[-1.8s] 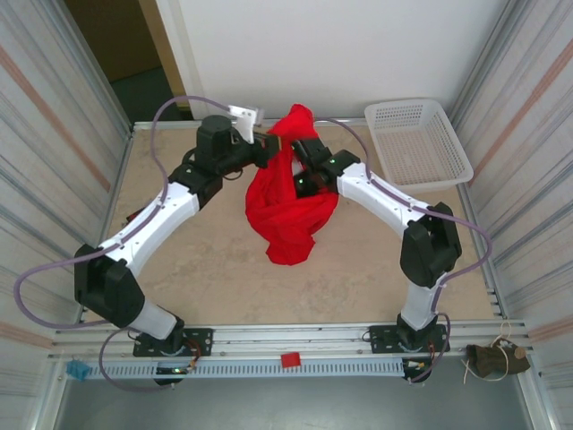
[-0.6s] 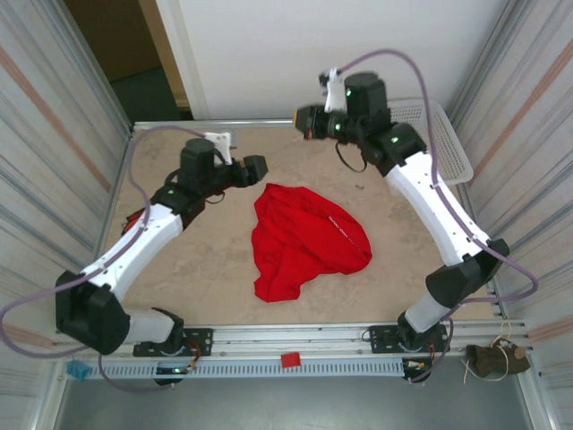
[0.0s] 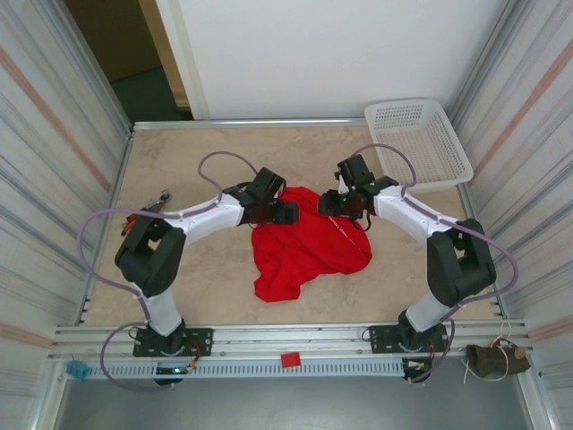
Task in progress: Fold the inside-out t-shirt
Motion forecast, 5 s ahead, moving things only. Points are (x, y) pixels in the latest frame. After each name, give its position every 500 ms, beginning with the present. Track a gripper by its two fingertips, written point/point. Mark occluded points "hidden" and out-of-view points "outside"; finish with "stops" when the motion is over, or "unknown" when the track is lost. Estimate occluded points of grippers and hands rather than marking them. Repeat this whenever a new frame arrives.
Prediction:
red t-shirt: (303, 240) (302, 246) (298, 253) (297, 231) (298, 191) (311, 183) (307, 185) (305, 189) (303, 196) (293, 194) (290, 188)
robot's left gripper: (269, 215)/(293, 216) (265, 232)/(265, 232) (256, 257)/(256, 257) (259, 252)/(259, 252) (241, 195)/(241, 195) (237, 184)/(257, 185) (272, 185)/(296, 189) (281, 175)/(286, 175) (291, 161)/(292, 161) (304, 156)/(305, 156) (314, 157)/(315, 157)
robot's right gripper: (322, 209)/(336, 211) (342, 215)/(351, 216) (297, 202)/(310, 201) (291, 226)/(291, 226) (312, 141)/(312, 141) (316, 134)/(316, 134) (311, 138)/(311, 138) (324, 152)/(324, 152) (333, 206)/(342, 208) (300, 196)/(304, 197) (282, 178)/(292, 181)

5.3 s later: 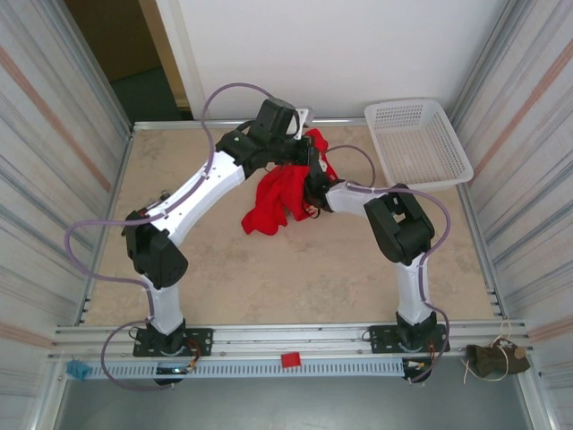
red t-shirt: (291, 186) (298, 185) (301, 183) (300, 178) (293, 168) (286, 159) (281, 158) (277, 170) (274, 182) (327, 164) (320, 158)
robot's left gripper: (319, 153)/(320, 153) (315, 149)/(316, 149) (317, 153)/(318, 153) (252, 132)/(252, 131) (248, 162)/(261, 154) (231, 151)/(257, 148) (191, 163)/(226, 155) (212, 171)/(236, 161) (268, 164)/(280, 157) (232, 161)/(240, 152) (275, 172)/(297, 176)
robot's right gripper: (283, 176)/(302, 189) (298, 184)/(317, 197) (314, 193)/(316, 194) (301, 178)/(302, 178) (309, 126)/(310, 127) (311, 116)/(312, 116) (319, 116)/(321, 116) (342, 117)/(344, 117) (304, 157)/(306, 158) (375, 128)/(377, 129) (330, 118)/(331, 119)

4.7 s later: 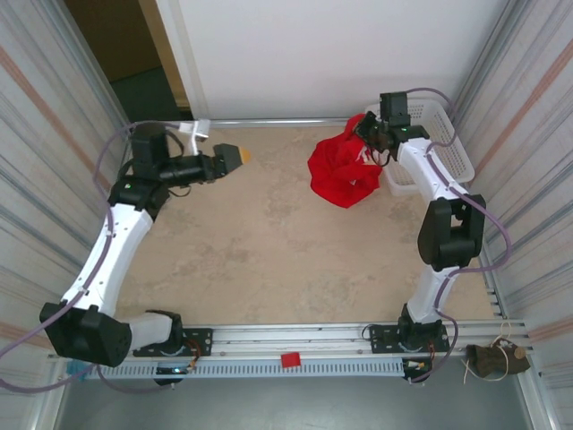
red t-shirt: (346, 166) (304, 152) (321, 157) (324, 156) (312, 164) (310, 168) (293, 163) (277, 158) (293, 165) (311, 172) (310, 176)
robot's left gripper: (237, 164)/(249, 158) (292, 173)/(315, 177) (306, 192)/(306, 192) (260, 166)/(284, 174) (290, 139)/(313, 148) (305, 138)/(305, 138) (282, 101)/(283, 101) (284, 102)/(284, 102) (280, 105)/(280, 105) (255, 115)/(263, 108) (292, 138)/(311, 148)
robot's right gripper: (359, 129)/(360, 130) (321, 110)/(322, 111) (334, 116)/(335, 117) (334, 116)/(335, 116) (321, 123)/(322, 123) (322, 128)/(323, 129) (341, 149)/(350, 159) (303, 128)/(320, 130) (316, 134)/(316, 134) (331, 105)/(332, 105) (326, 107)/(326, 107)

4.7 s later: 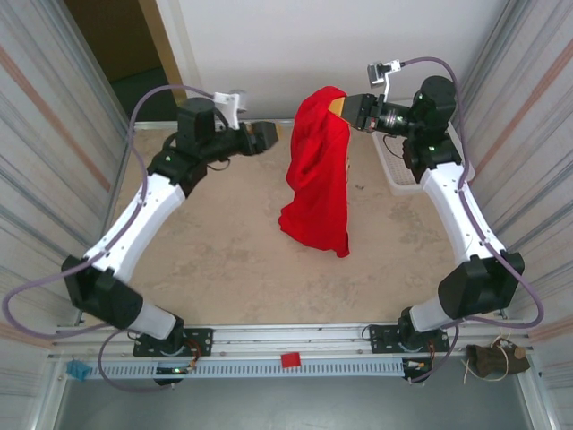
red t-shirt: (320, 175) (304, 176) (287, 178) (271, 179) (284, 186) (297, 192) (310, 199) (308, 202) stops
robot's left gripper: (264, 131)/(279, 131) (295, 146)/(314, 155) (285, 103)/(285, 103) (284, 101)/(284, 101) (286, 101)/(286, 101) (265, 115)/(271, 112) (290, 129)/(303, 136) (302, 135)/(312, 140) (300, 133)/(300, 133) (298, 129)/(298, 129) (299, 128)/(299, 128)
robot's right gripper: (331, 105)/(331, 105) (324, 107)/(324, 107) (344, 107)/(349, 115) (308, 108)/(320, 108) (291, 127)/(291, 127) (330, 102)/(330, 102) (322, 115)/(322, 115) (321, 121)/(321, 121) (343, 123)/(348, 129) (318, 151)/(330, 151) (309, 151)/(316, 151)

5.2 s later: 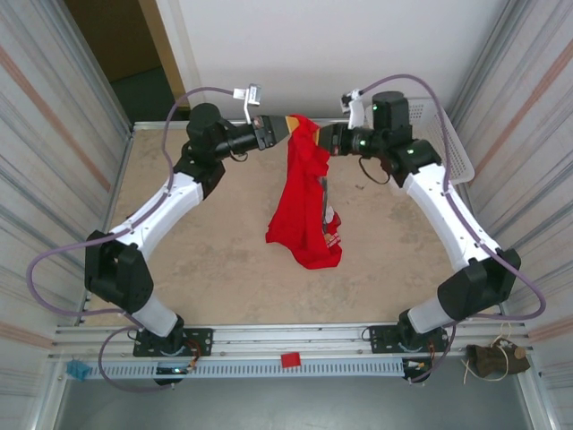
red t-shirt: (306, 202) (325, 179) (345, 158) (328, 137) (304, 181) (309, 191) (321, 188) (321, 191) (315, 191) (307, 196) (299, 200)
robot's left gripper: (296, 123)/(296, 123) (274, 140)/(290, 144) (331, 168)/(339, 173) (275, 119)/(275, 120) (240, 156)/(256, 155) (239, 186)/(260, 187) (257, 190)/(278, 195) (258, 212)/(282, 217) (280, 217)/(284, 218) (268, 203)/(268, 203) (246, 200)/(246, 200)
robot's right gripper: (316, 135)/(316, 135) (349, 59)/(349, 59) (371, 41)/(371, 41) (425, 28)/(425, 28) (341, 90)/(341, 90) (349, 96)/(349, 96) (349, 93)/(349, 93) (326, 125)/(344, 130) (329, 210)/(345, 213) (310, 223)/(324, 227) (313, 200)/(313, 200)

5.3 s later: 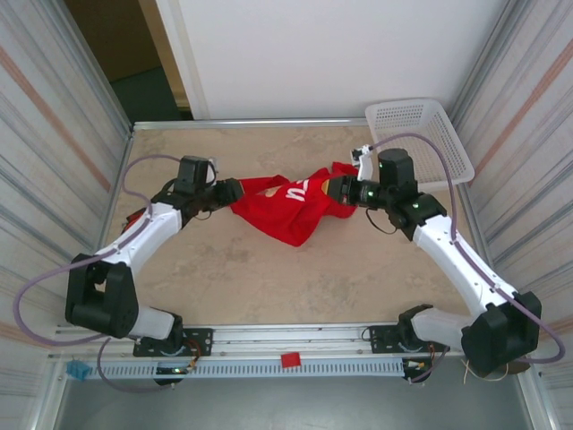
red t-shirt: (294, 203) (290, 206) (295, 205) (301, 202) (293, 222) (292, 223) (296, 218) stops
robot's left gripper: (228, 196)/(241, 191) (265, 229)/(284, 237) (278, 217)/(297, 226) (279, 196)/(279, 196) (297, 189)/(297, 189) (299, 187)/(299, 187) (279, 172)/(282, 172) (265, 178)/(277, 177) (284, 188)/(299, 184) (289, 176)/(303, 172) (287, 183)/(300, 180)
robot's right gripper: (324, 187)/(324, 187) (321, 198)/(322, 198) (319, 193)/(319, 193) (333, 173)/(335, 173) (313, 197)/(327, 195) (308, 201)/(311, 200) (318, 189)/(318, 189) (318, 178)/(318, 178) stops

